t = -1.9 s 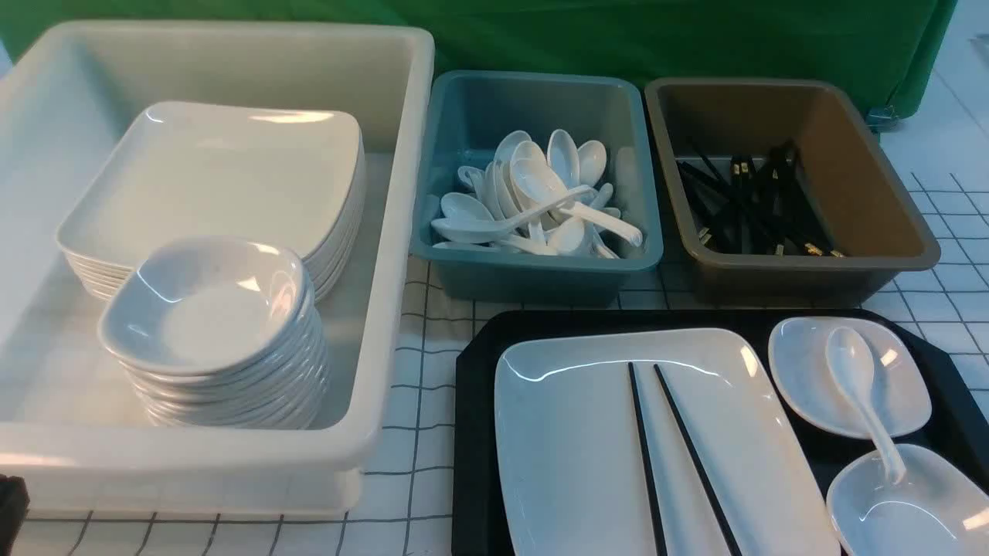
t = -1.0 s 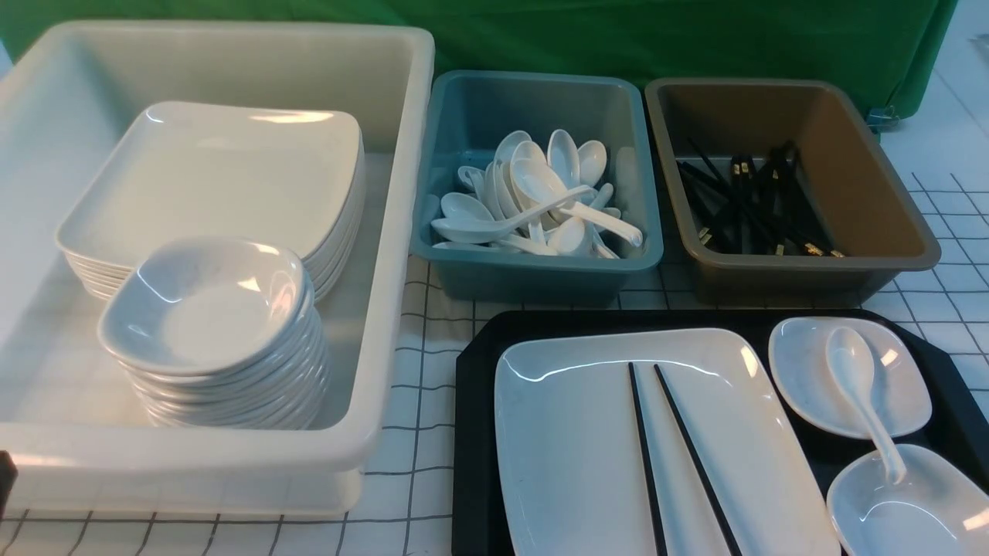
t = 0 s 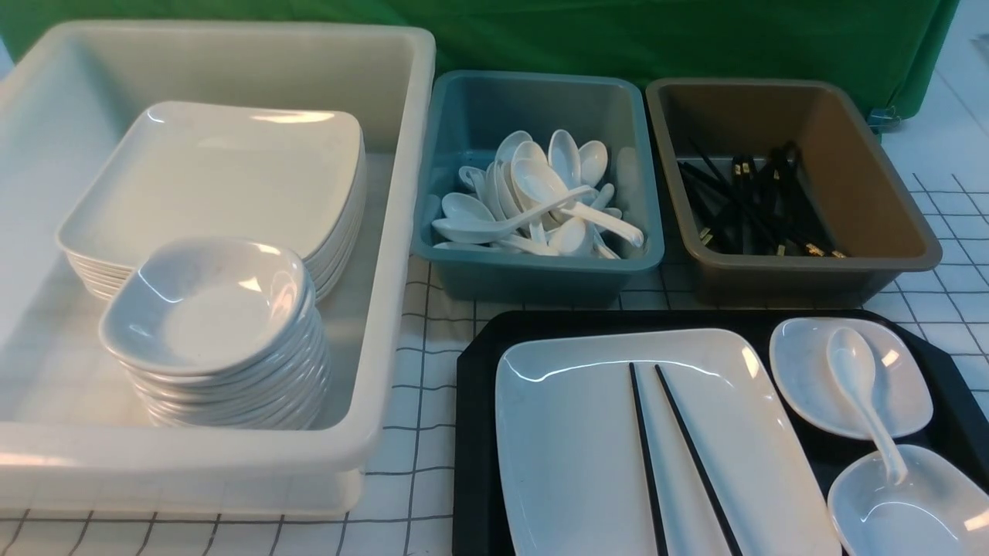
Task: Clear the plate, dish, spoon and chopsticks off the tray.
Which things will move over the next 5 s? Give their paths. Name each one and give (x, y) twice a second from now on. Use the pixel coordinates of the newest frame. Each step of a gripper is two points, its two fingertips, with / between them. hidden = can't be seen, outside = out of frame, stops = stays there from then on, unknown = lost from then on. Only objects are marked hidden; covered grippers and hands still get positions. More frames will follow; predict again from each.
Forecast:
white soup spoon: (862, 395) (862, 395) (862, 395) (862, 395) (856, 377) (768, 239) (631, 203) (562, 194) (552, 198) stops
robot's left gripper: outside (149, 284)/(150, 284) (366, 428)/(366, 428) (491, 435)/(491, 435) (613, 352)/(613, 352) (513, 218)/(514, 218) (382, 213)/(382, 213) (567, 309)/(567, 310) (642, 423)/(653, 427) (647, 464)/(677, 474) (663, 449)/(737, 480)
robot's right gripper: outside outside (914, 340)/(933, 340) (839, 402)/(889, 405) (849, 404)/(875, 406) (748, 261)/(772, 262) (585, 96)/(611, 102) (687, 99)/(713, 97) (849, 279)/(868, 276) (853, 389)/(904, 376) (959, 333)/outside

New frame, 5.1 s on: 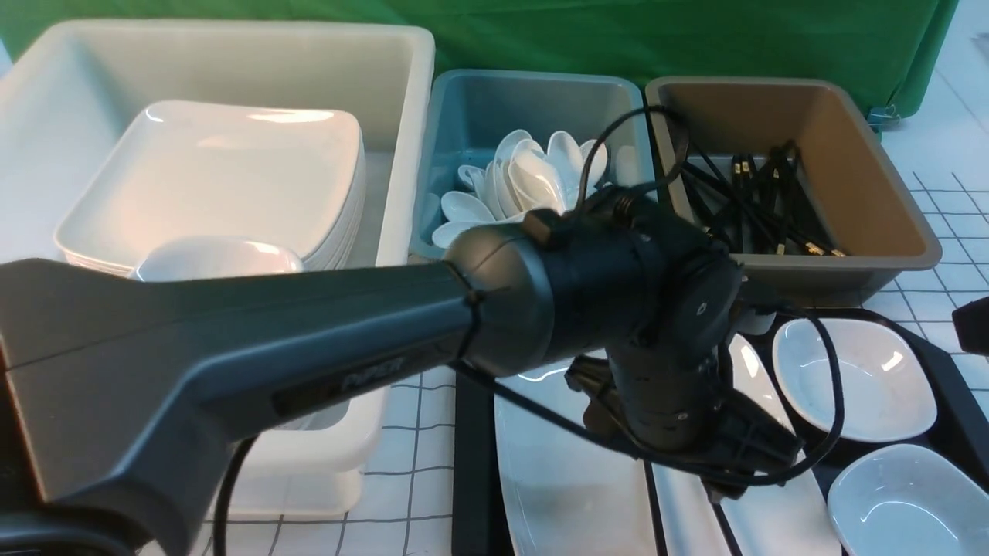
black chopstick: (649, 468) (649, 468) (649, 468) (649, 468) (669, 483) (749, 417) (753, 328) (756, 238) (760, 204) stops
black chopstick: (700, 466) (700, 466) (700, 466) (700, 466) (678, 483) (757, 415) (759, 327) (761, 238) (766, 207) stops
robot's left gripper: (654, 448)/(726, 481) (570, 317)/(571, 318) (346, 346)/(348, 347) (416, 382)/(418, 383) (474, 373)/(476, 374) (542, 243)/(544, 244) (602, 177)/(604, 177) (617, 323)/(619, 324) (607, 399)/(609, 400) (637, 430)/(639, 432) (661, 420)/(663, 421)
robot's right gripper: (967, 330)/outside (801, 388)/(863, 372) (664, 491)/(745, 461) (637, 511)/(711, 488) (679, 521)/(692, 516) (729, 426)/(745, 420) (825, 62)/(840, 64) (769, 120)/(812, 125) (880, 324)/(888, 323) outside outside

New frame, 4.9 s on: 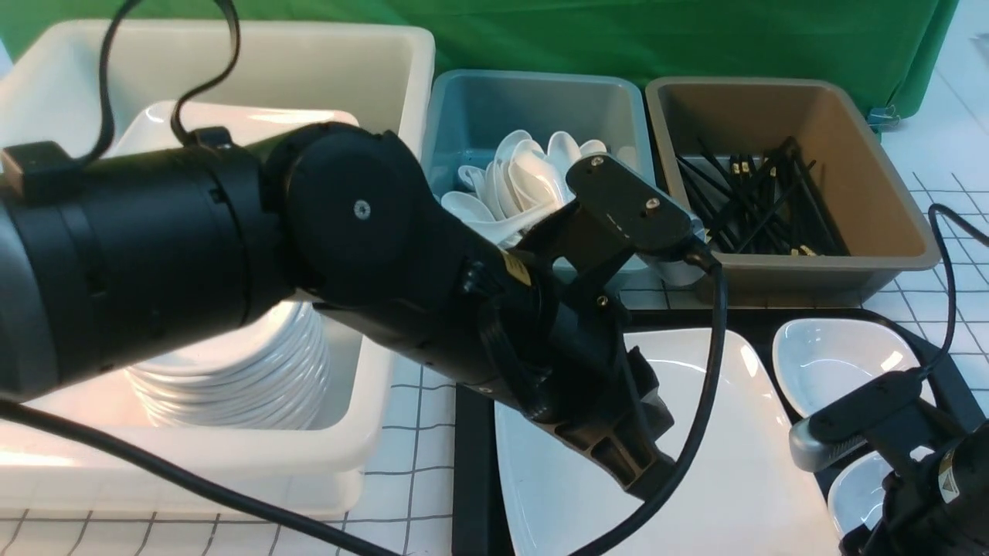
small white dish: (913, 511) (923, 517) (949, 469) (867, 306) (483, 165) (207, 210) (182, 277) (190, 296) (200, 295) (202, 295) hidden
robot's left gripper: (660, 420)/(661, 422) (665, 411)/(666, 413) (666, 401)/(667, 403) (586, 241)/(588, 242) (68, 35)/(70, 35) outside outside outside (134, 179)/(136, 179) (538, 368)/(538, 368) (635, 419)/(636, 420)
robot's right gripper: outside/(914, 552) outside (935, 525)/(940, 522) (902, 322)/(907, 319) (415, 166)/(420, 162) (177, 234)/(187, 226) (172, 284)/(213, 251) (173, 294)/(239, 249) (467, 116)/(478, 105) (866, 310)/(879, 304) (842, 419)/(894, 388)

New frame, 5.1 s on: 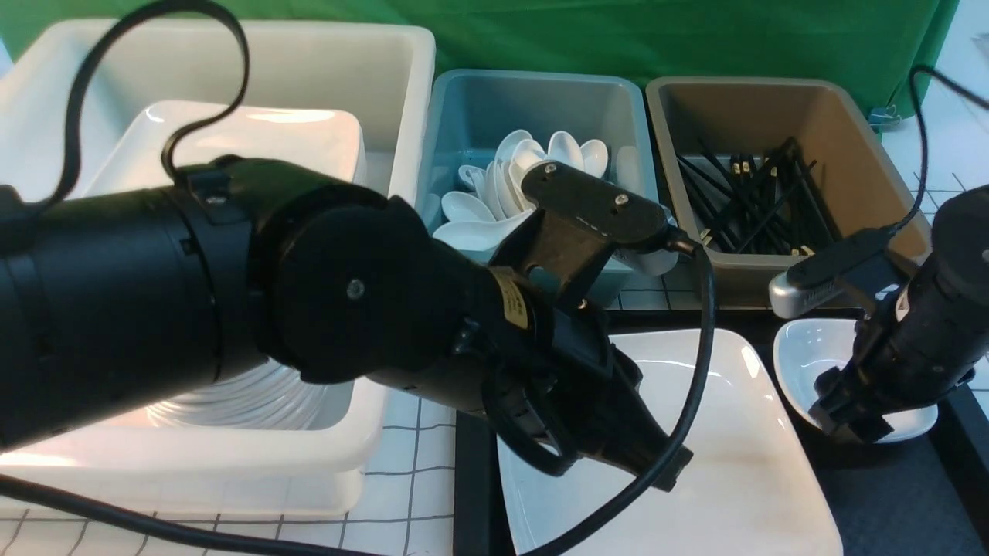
small white dish: (853, 378) (859, 376) (843, 303) (695, 168) (286, 187) (210, 226) (205, 289) stops
robot's left gripper: (637, 416)/(637, 416) (634, 415)/(634, 415) (643, 389)/(644, 390) (420, 176)/(421, 177) outside outside outside (105, 155)/(106, 155) (342, 263)/(343, 263) (574, 416)/(575, 417) (573, 417)/(574, 417)
robot's right gripper: (838, 430)/(887, 398) (823, 442)/(858, 410) (836, 393)/(841, 389) (705, 129)/(710, 125) (259, 223)/(264, 218) (209, 244)/(214, 238) (191, 273)/(234, 226) (542, 146)/(544, 144) (876, 435)/(880, 435) (828, 527)/(879, 536) (794, 542)/(843, 553)

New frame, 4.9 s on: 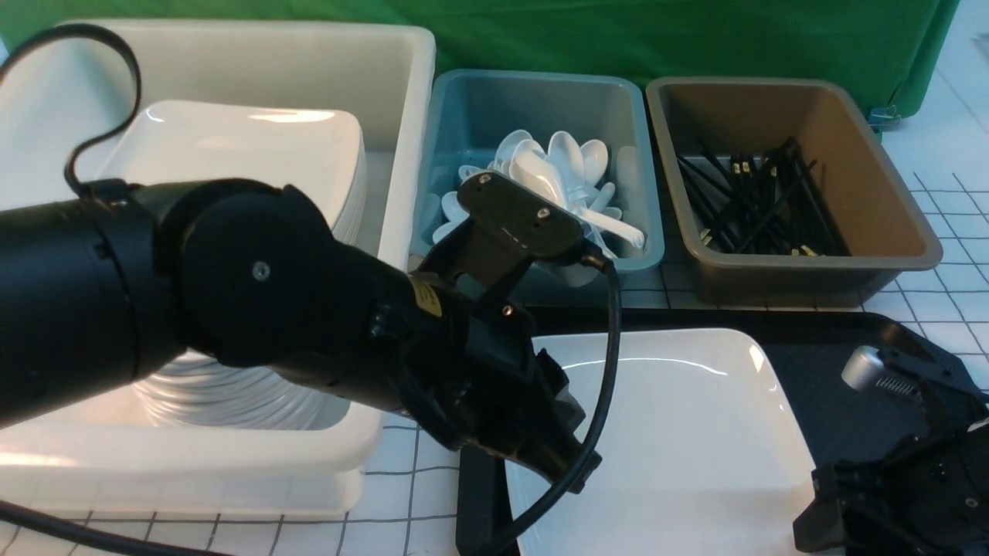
large white square plate: (663, 460) (654, 459) (674, 425) (689, 315) (572, 46) (428, 49) (283, 51) (236, 77) (247, 127) (227, 167) (210, 181)
robot's left gripper: (575, 417)/(575, 418) (569, 419)/(570, 419) (560, 413)/(561, 413) (518, 273)/(518, 273) (173, 75)/(174, 75) outside outside outside outside outside outside
robot's right gripper: (802, 535)/(852, 547) (791, 539)/(814, 545) (832, 472)/(836, 473) (864, 336)/(868, 336) (767, 34)/(770, 36) outside (362, 55)/(365, 57) (364, 91)/(370, 96) (357, 117)/(368, 125) (348, 102)/(378, 127) (399, 71)/(431, 83)

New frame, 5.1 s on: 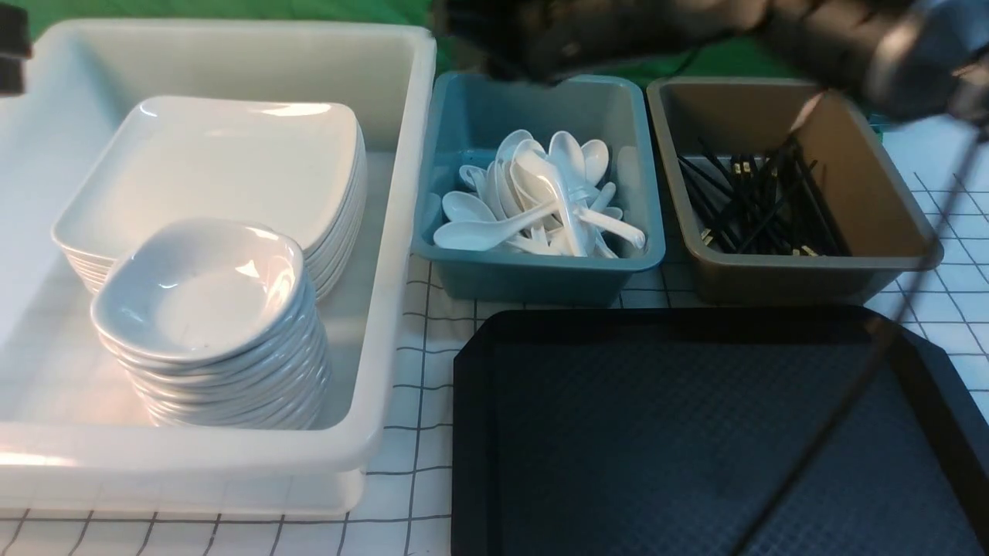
robot's left gripper: (8, 62)/(9, 62) (292, 117)/(293, 117) (195, 273)/(196, 274) (119, 347)/(120, 347) (117, 344)/(118, 344) (77, 336)/(79, 337) outside (4, 490)/(6, 490) stops
robot's right gripper: (465, 55)/(478, 56) outside outside outside outside outside outside outside outside outside outside

